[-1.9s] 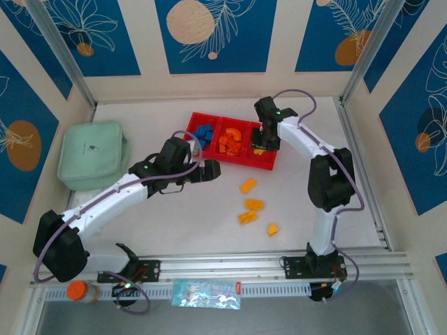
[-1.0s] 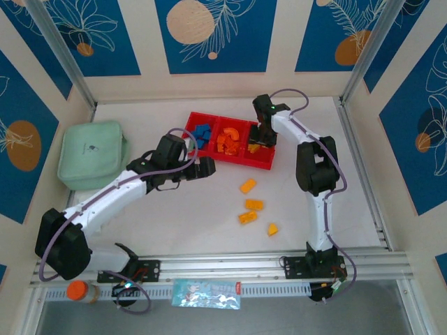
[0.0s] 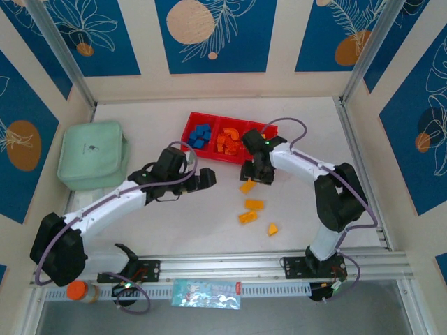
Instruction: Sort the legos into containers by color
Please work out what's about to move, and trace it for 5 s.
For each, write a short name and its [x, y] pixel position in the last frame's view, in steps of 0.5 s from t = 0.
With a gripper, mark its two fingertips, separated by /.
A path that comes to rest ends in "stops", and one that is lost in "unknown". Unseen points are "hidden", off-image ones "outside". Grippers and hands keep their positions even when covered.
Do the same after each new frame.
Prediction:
yellow lego brick: [248, 186] [248, 186] [249, 184] [250, 182] [257, 163] [261, 151] hidden hidden hidden [265, 154] [265, 154]
robot's left gripper: [193, 186]/[214, 180] [199, 186]/[220, 181] [200, 189]/[221, 183] [201, 189]/[221, 184] [205, 182]/[225, 176] [210, 174]/[230, 169] [210, 173]/[231, 170] [209, 174]/[230, 170] [201, 190]/[221, 185] stops
robot's right gripper: [248, 179]/[262, 181] [242, 183]/[258, 187] [243, 183]/[256, 187] [247, 184]/[254, 185] [255, 160]/[262, 162] [259, 144]/[267, 145] [257, 145]/[269, 147] [252, 139]/[266, 141] [248, 176]/[266, 176] [241, 193]/[260, 191] [239, 207]/[259, 204]

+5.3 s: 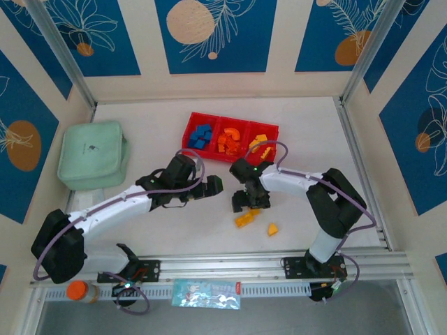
yellow lego brick: [255, 209] [256, 208] [257, 191] [259, 157] [258, 139] [255, 137] stops
yellow lego brick: [244, 220] [244, 220] [244, 220] [244, 220] [244, 220] [244, 220] [244, 220] [244, 220] [244, 220] [245, 219] [248, 201]
robot's left gripper: [199, 193]/[220, 187] [199, 193]/[220, 188] [199, 193]/[220, 188] [204, 179]/[226, 176] [201, 175]/[223, 171] [201, 174]/[223, 170] [201, 178]/[222, 173] [194, 193]/[215, 187] [189, 197]/[210, 191] stops
robot's right gripper: [241, 210]/[259, 207] [251, 205]/[262, 204] [253, 196]/[261, 196] [259, 147]/[266, 147] [256, 132]/[262, 133] [254, 130]/[265, 131] [255, 147]/[268, 148] [240, 204]/[259, 198] [233, 222]/[255, 213] [238, 222]/[253, 215] [238, 203]/[253, 199]

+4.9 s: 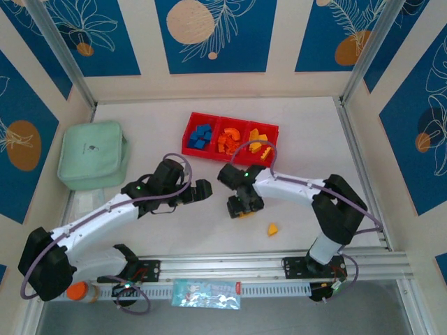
yellow lego brick: [246, 212] [258, 156] [258, 142] [257, 149] [255, 156] stops
small yellow sloped lego: [272, 229] [272, 229] [272, 229] [272, 229] [272, 229] [272, 229] [271, 229] [267, 230] [262, 208] [260, 165] [259, 149]
robot's left gripper: [188, 197]/[209, 191] [196, 183]/[217, 178] [201, 178]/[222, 173] [200, 177]/[221, 172] [199, 177]/[220, 172] [201, 190]/[222, 186] [205, 194]/[226, 190] [206, 195]/[227, 191] [205, 193]/[227, 190] [195, 181]/[216, 177] [186, 176]/[207, 170]
robot's right gripper: [238, 213]/[253, 208] [251, 155]/[266, 155] [251, 141]/[265, 140] [250, 143]/[268, 140] [258, 143]/[279, 143] [265, 202]/[287, 205] [261, 225]/[280, 228] [262, 230]/[272, 231] [258, 211]/[266, 212] [257, 163]/[265, 164] [255, 141]/[265, 142]

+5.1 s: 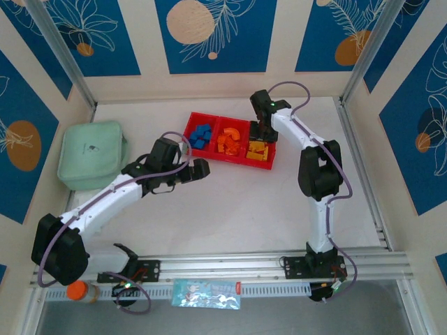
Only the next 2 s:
robot's left gripper: [185, 176]/[206, 170] [171, 171]/[193, 164] [112, 169]/[138, 164] [129, 165]/[152, 165] [129, 162]/[153, 161]
robot's right gripper: [255, 140]/[266, 141] [264, 130]/[285, 134] [303, 173]/[327, 180] [286, 158]/[308, 159] [282, 157]/[305, 157]

